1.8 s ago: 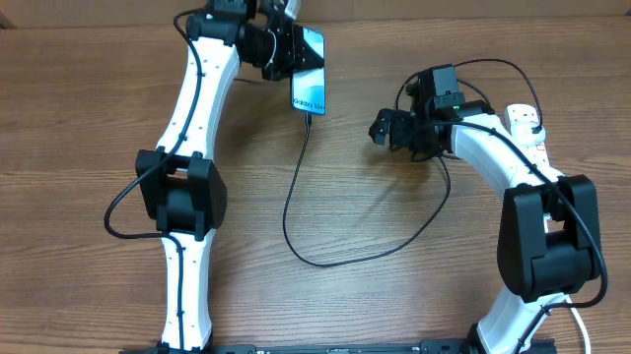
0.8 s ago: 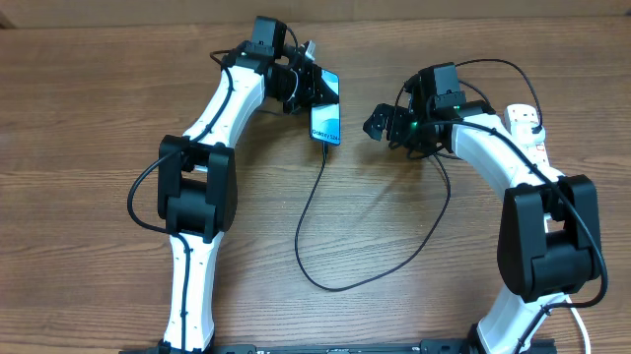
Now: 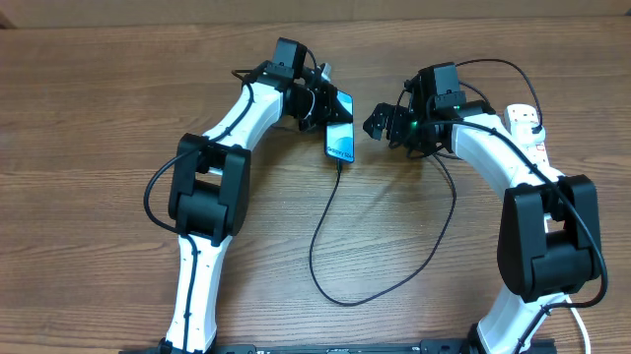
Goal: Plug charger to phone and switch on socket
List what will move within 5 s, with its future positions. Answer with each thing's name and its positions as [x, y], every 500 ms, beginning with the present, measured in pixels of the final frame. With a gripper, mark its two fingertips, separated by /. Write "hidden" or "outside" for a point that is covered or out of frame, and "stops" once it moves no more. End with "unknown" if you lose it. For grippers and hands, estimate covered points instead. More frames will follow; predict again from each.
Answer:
smartphone with blue screen: [339, 126] [336, 136] [339, 138] [340, 139] [339, 139] [340, 140] stops
robot's left gripper: [349, 118]/[350, 118] [346, 129]/[346, 129] [346, 131]/[347, 130] [349, 131]/[349, 131] [346, 134]/[350, 131] [344, 134]/[351, 130] [340, 135]/[356, 126] [336, 136]/[362, 121] [334, 137]/[366, 119] [332, 138]/[365, 120] [326, 140]/[358, 120]

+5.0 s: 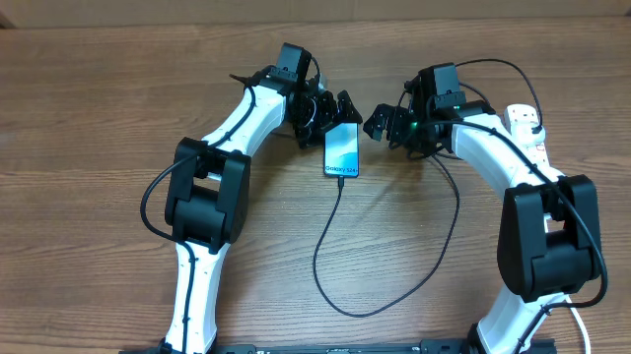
robot's left gripper: [326, 140]/[358, 120] [318, 139]/[350, 117] [304, 132]/[335, 111] [263, 120]/[306, 111] [244, 110]/[291, 101] stops
robot's right gripper: [368, 128]/[404, 139] [368, 129]/[404, 140] [368, 129]/[405, 140] [369, 129]/[405, 140] [368, 128]/[405, 139] [370, 131]/[408, 142] [395, 86]/[437, 99] [536, 55]/[571, 86] [535, 79]/[567, 107] [533, 96]/[569, 120] [523, 116]/[560, 136]

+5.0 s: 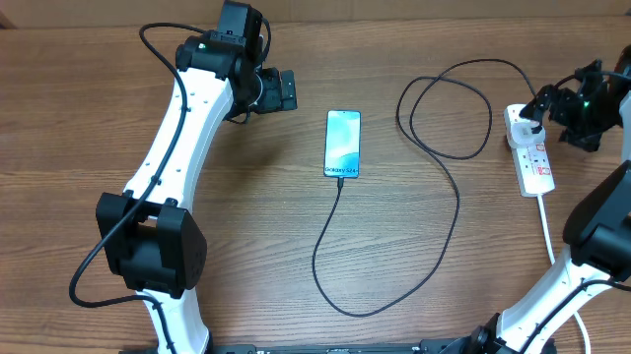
robot's right gripper: [523, 116]/[560, 136] [518, 119]/[554, 138] [510, 123]/[545, 142] [508, 123]/[541, 141] [507, 124]/[540, 142] [507, 127]/[540, 145] stops

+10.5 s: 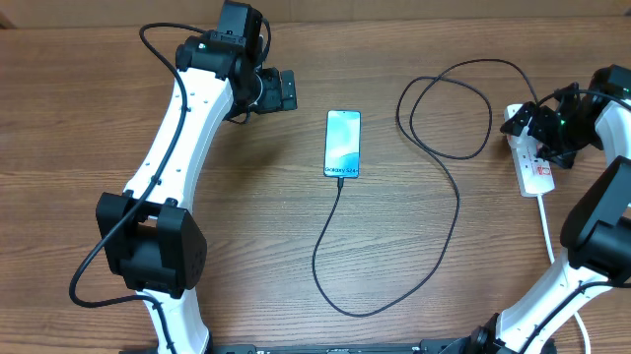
robot's left gripper: [243, 109]/[290, 101] [243, 109]/[290, 101] [243, 109]/[290, 101] [243, 109]/[290, 101] [242, 109]/[289, 101] [240, 89]/[288, 83] [214, 129]/[264, 122] [182, 146]/[233, 139] [148, 160]/[204, 154] [147, 195]/[204, 191] [155, 211]/[208, 206]
robot's right gripper: [504, 129]/[537, 152] [531, 116]/[572, 140] [538, 100]/[582, 125] stops

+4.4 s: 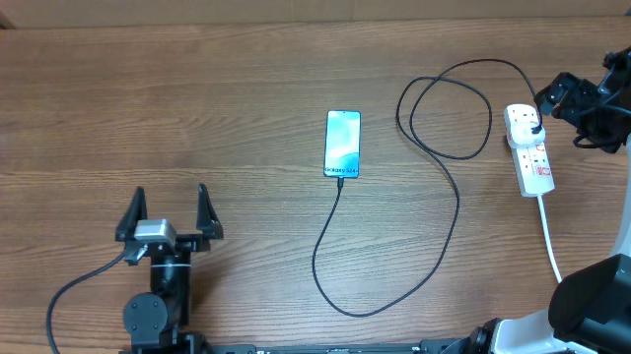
robot's left gripper: [144, 189]/[202, 185] [155, 207]/[208, 203] stops
robot's right gripper: [538, 100]/[583, 125] [538, 100]/[583, 125] [538, 100]/[583, 125] [538, 100]/[583, 125] [538, 100]/[583, 125] [538, 100]/[583, 125] [538, 100]/[583, 125] [534, 82]/[577, 107] [477, 84]/[522, 96] [459, 129]/[505, 132] [458, 167]/[506, 166]

